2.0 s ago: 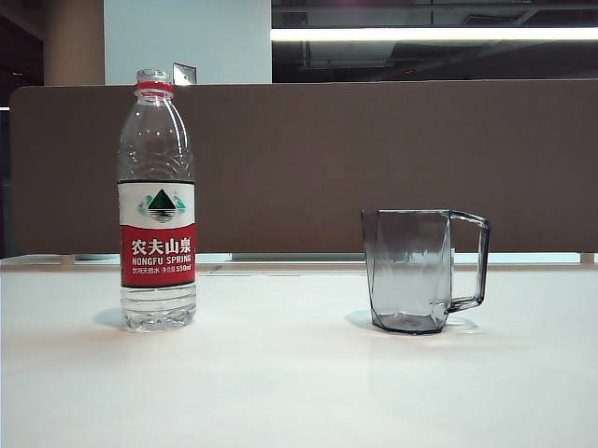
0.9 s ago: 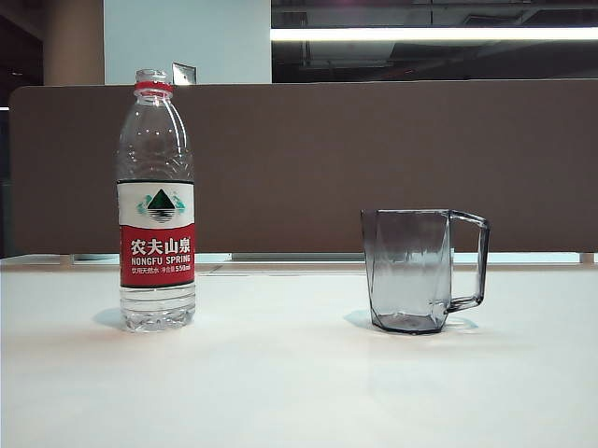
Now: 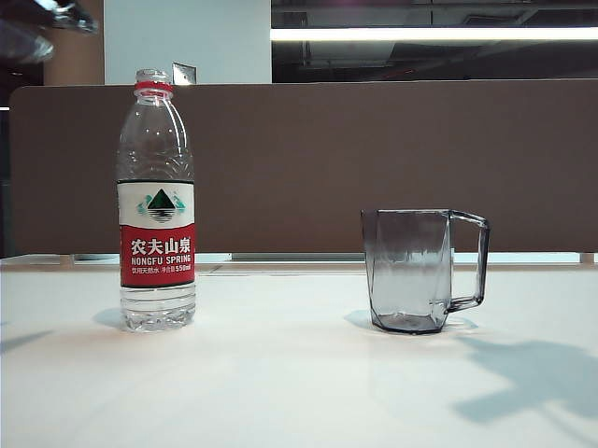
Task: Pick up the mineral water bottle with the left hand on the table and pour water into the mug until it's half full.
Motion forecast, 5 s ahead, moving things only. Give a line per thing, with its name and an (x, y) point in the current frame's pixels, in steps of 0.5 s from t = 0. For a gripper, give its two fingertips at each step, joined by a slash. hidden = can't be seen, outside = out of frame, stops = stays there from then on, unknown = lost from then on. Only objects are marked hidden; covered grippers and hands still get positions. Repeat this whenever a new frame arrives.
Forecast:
clear water bottle with red label: (156, 203) (156, 203) (156, 203) (165, 203) (167, 203) (170, 203) (177, 197) (214, 164) (255, 172) (319, 190) (323, 196)
robot's left gripper: (42, 47)/(87, 24) (70, 121)/(135, 105) (101, 158)/(165, 147) (147, 198)/(209, 188) (156, 224)/(218, 217) (168, 219)/(209, 213) (172, 218)/(204, 214) (212, 180)/(242, 180) (250, 178)/(276, 186) (318, 198)/(337, 218) (321, 198)/(333, 226)

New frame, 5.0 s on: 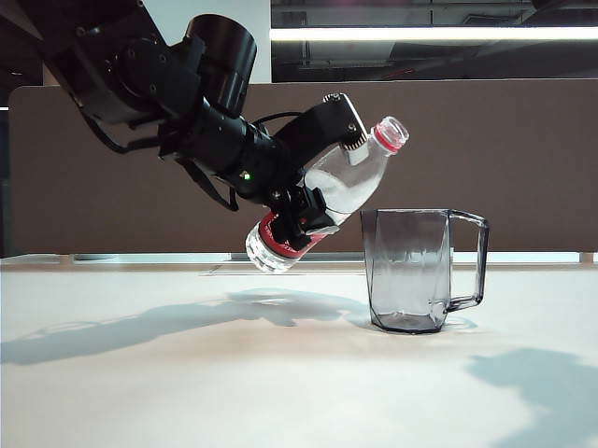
clear water bottle with red label: (323, 196) (326, 191) (327, 205) (328, 196) (329, 187) (329, 186) (329, 185) (329, 182) stops
robot's left gripper: (322, 198)/(333, 226) (326, 186)/(331, 218) (329, 203)/(330, 237) (329, 189)/(329, 223) (330, 174)/(330, 209) (330, 174)/(329, 209) (330, 173)/(328, 208) (331, 169)/(328, 204) stops

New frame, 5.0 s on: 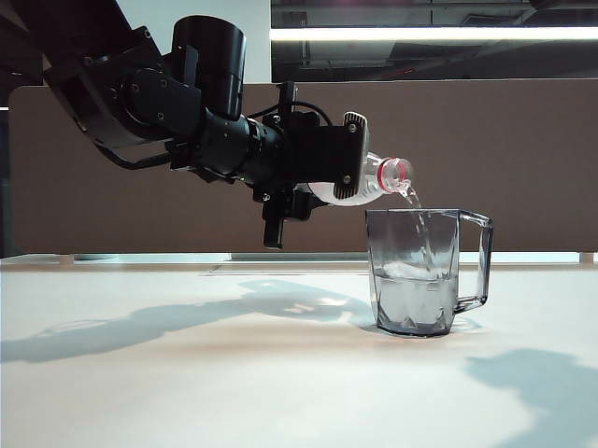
clear water bottle with red label: (329, 178) (330, 177) (331, 174) (311, 130) (276, 82) (220, 117) (185, 154) (155, 194) (157, 201) stops
robot's left gripper: (332, 165)/(329, 200) (332, 164)/(329, 200) (329, 165)/(333, 199) (319, 128)/(337, 153) (281, 96)/(307, 102) (214, 122)/(242, 122) (184, 166)/(214, 165) (153, 208)/(184, 206) (158, 214)/(189, 213) (154, 211)/(194, 209) (141, 182)/(201, 175)

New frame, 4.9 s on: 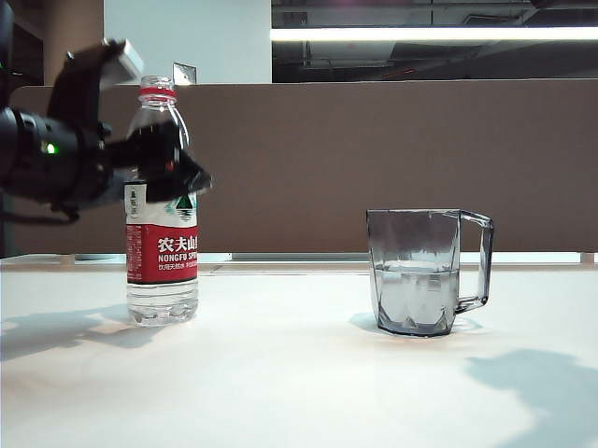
robot's left gripper: (144, 192)/(204, 186) (111, 175)/(175, 166) (87, 144)/(87, 144) (58, 164)/(60, 164) (55, 191)/(57, 191) (34, 125)/(36, 125) outside outside outside stops
robot's right gripper: outside outside outside (522, 41)/(522, 41) (526, 37)/(526, 37) stops

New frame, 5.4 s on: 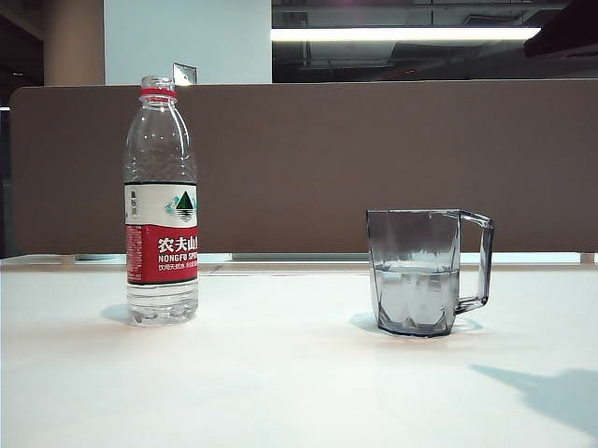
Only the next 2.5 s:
robot's right gripper: (528, 35)/(528, 35) outside outside outside outside outside

